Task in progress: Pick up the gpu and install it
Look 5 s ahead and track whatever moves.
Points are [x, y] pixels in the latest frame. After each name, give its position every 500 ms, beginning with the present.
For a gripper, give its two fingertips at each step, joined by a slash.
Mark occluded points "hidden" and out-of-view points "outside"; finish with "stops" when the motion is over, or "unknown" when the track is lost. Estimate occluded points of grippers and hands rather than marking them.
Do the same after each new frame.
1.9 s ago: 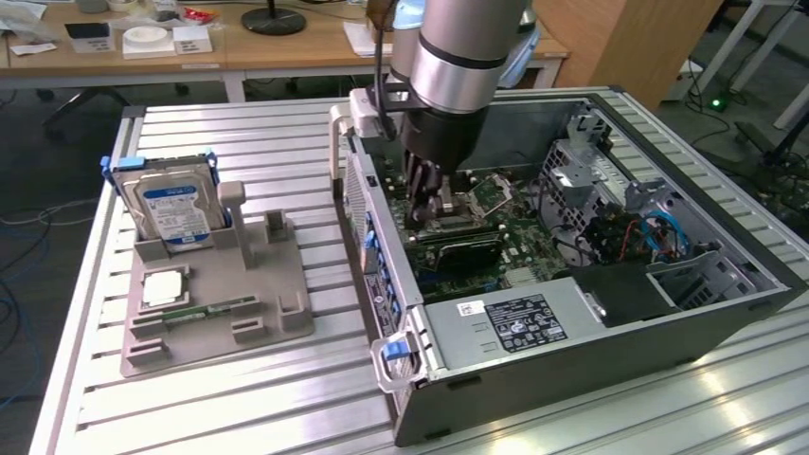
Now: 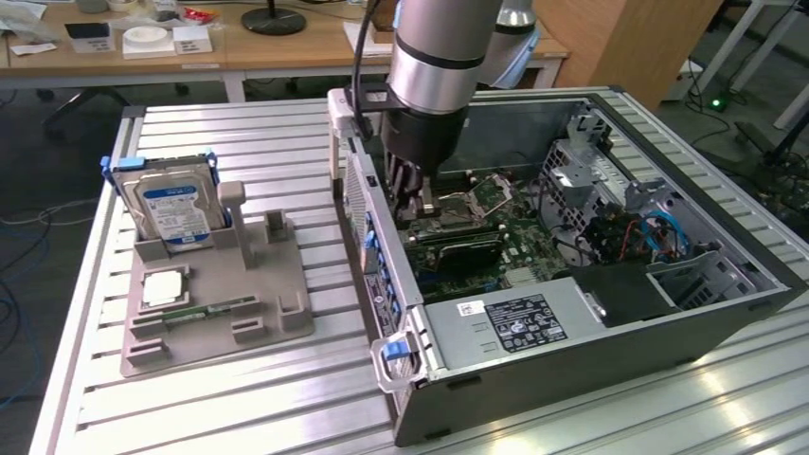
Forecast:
gripper: [397, 227]/[397, 227] [398, 230]/[398, 231] [399, 234]/[399, 234] [404, 235]/[404, 236] [402, 236]/[402, 236] [400, 239]/[400, 239] [400, 241]/[400, 241] stops

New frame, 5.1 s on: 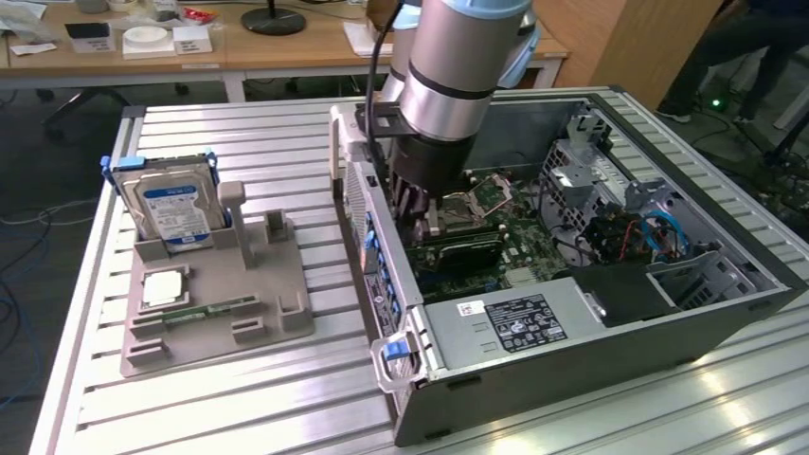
gripper: [400, 246]/[400, 247] [407, 249]/[408, 249] [412, 249]/[412, 249] [410, 247]/[410, 247] [408, 246]/[408, 246] [407, 239]/[407, 240] [406, 230]/[406, 231] [405, 230]/[405, 230] [405, 233]/[405, 233] [401, 235]/[402, 236] [399, 237]/[399, 237]

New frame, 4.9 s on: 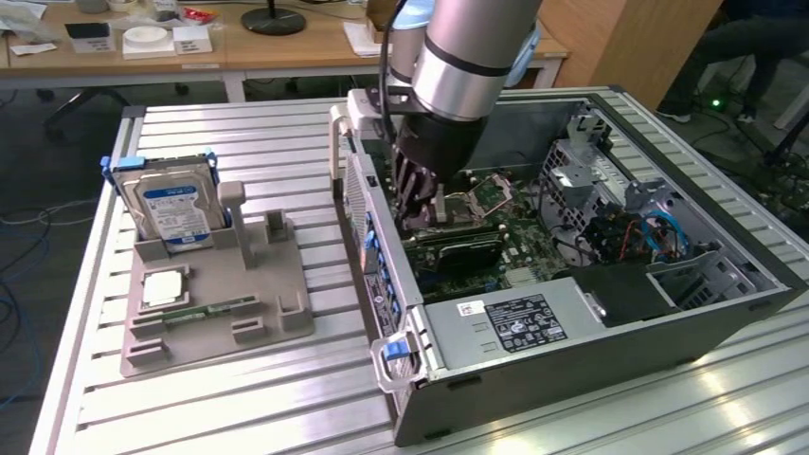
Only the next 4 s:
gripper: [399, 236]/[400, 237] [399, 240]/[399, 240] [399, 244]/[399, 245] [405, 244]/[405, 244] [413, 243]/[413, 243] [422, 242]/[422, 242] [431, 241]/[431, 241] [438, 241]/[439, 241] [439, 241]/[439, 241]

